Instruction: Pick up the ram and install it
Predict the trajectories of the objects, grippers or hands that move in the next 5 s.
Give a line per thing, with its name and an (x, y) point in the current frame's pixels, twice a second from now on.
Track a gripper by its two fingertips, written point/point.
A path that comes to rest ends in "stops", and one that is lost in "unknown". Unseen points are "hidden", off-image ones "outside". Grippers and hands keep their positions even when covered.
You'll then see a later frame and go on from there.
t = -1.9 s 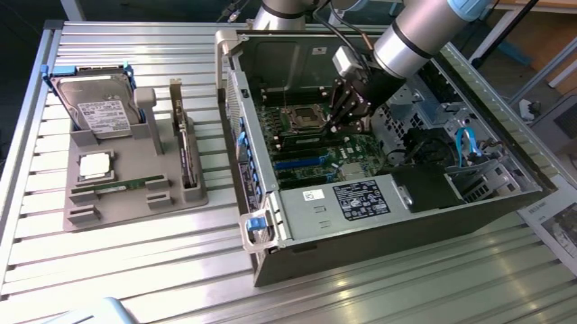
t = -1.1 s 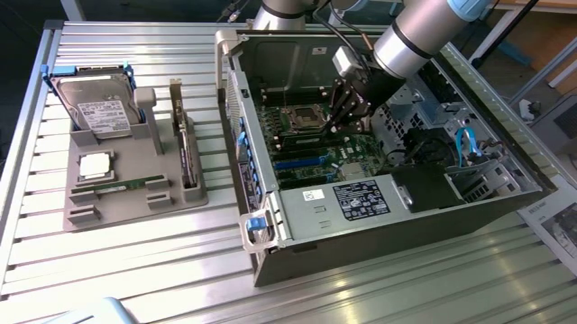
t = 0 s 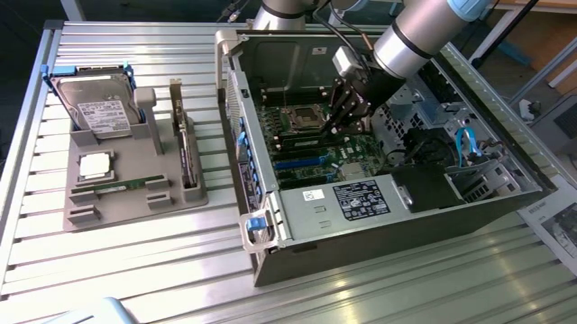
gripper: (318, 175)/(318, 179) (318, 174)/(318, 178) (319, 167)/(320, 171) (321, 158)/(322, 162) (323, 152)/(324, 156) stops

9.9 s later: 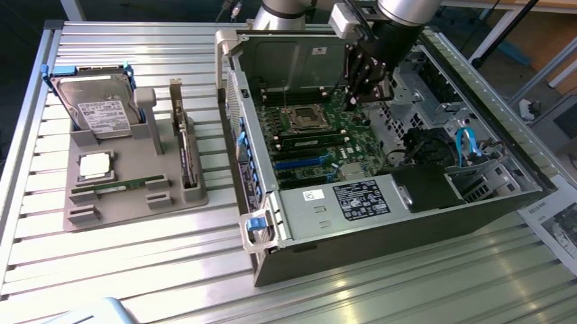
gripper: (335, 147)/(335, 148) (341, 148)/(341, 148) (345, 148)/(345, 148) (345, 148)/(345, 148) (345, 151)/(345, 151) (344, 155)/(344, 155) (342, 159)/(342, 160) (341, 166)/(341, 166) (339, 171)/(339, 171) (338, 176)/(338, 176) (340, 176)/(340, 177)

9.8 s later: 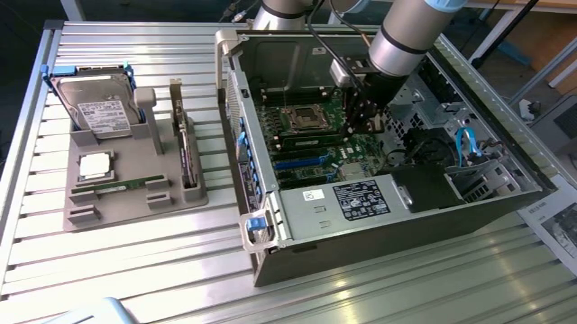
gripper: (341, 182)/(341, 182) (341, 182)/(341, 182) (341, 180)/(341, 180) (342, 176)/(342, 177) (342, 176)/(342, 176) (327, 176)/(327, 176) (311, 175)/(311, 176) (304, 175)/(304, 175) stops

